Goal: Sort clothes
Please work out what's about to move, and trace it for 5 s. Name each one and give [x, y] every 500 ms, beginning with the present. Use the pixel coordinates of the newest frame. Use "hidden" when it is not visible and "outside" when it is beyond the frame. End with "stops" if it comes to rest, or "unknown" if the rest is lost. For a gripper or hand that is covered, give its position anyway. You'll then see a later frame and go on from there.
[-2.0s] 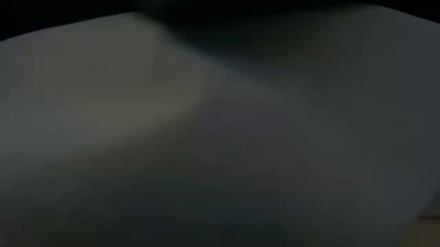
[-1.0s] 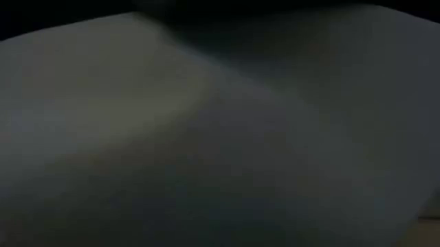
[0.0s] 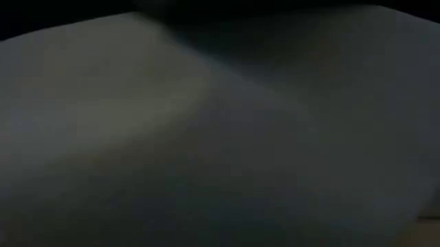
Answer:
beige stitched garment: [220, 129] [220, 129] [220, 129] [220, 129] [220, 129] [220, 129] [220, 129] [220, 129] [220, 129] [220, 129] [223, 140]
dark green ribbed garment: [206, 8] [206, 8] [206, 8] [206, 8] [206, 8] [206, 8] [206, 8] [206, 8] [206, 8] [206, 8] [210, 18]

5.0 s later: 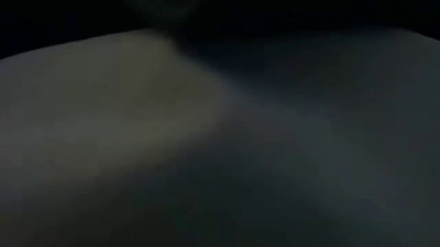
beige stitched garment: [223, 140] [223, 148] [218, 156] [220, 135] [220, 86] [220, 87] stops
dark green ribbed garment: [210, 18] [217, 30] [234, 59] [274, 66] [385, 38] [387, 40] [388, 43] [388, 44] stops

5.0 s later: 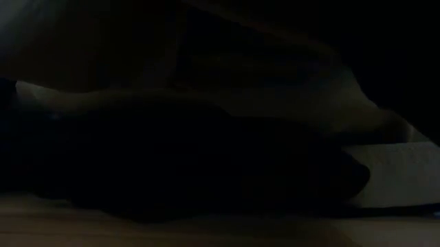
beige stitched garment: [220, 90] [220, 89] [221, 87] [223, 93] [226, 98] [227, 105] [227, 106] [227, 106] [227, 106] [226, 105] [223, 97]
dark green ribbed garment: [386, 47] [385, 46] [368, 47] [302, 60] [237, 73] [212, 107] [210, 115] [210, 117] [210, 105] [210, 93] [185, 50]

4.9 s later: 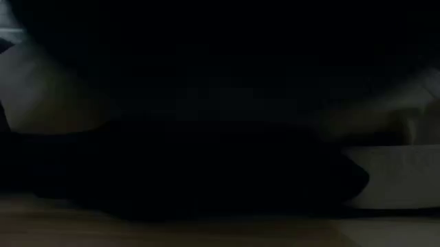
beige stitched garment: [223, 99] [223, 86] [215, 114] [213, 120] stops
dark green ribbed garment: [227, 55] [17, 33] [3, 70] [8, 37] [13, 26] [13, 26] [11, 25] [6, 22] hidden hidden hidden

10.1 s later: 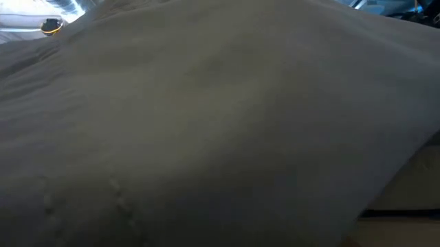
beige stitched garment: [216, 125] [216, 125] [217, 126] [217, 126] [217, 126] [217, 126] [217, 126] [219, 127] [220, 127] [230, 129] [236, 130]

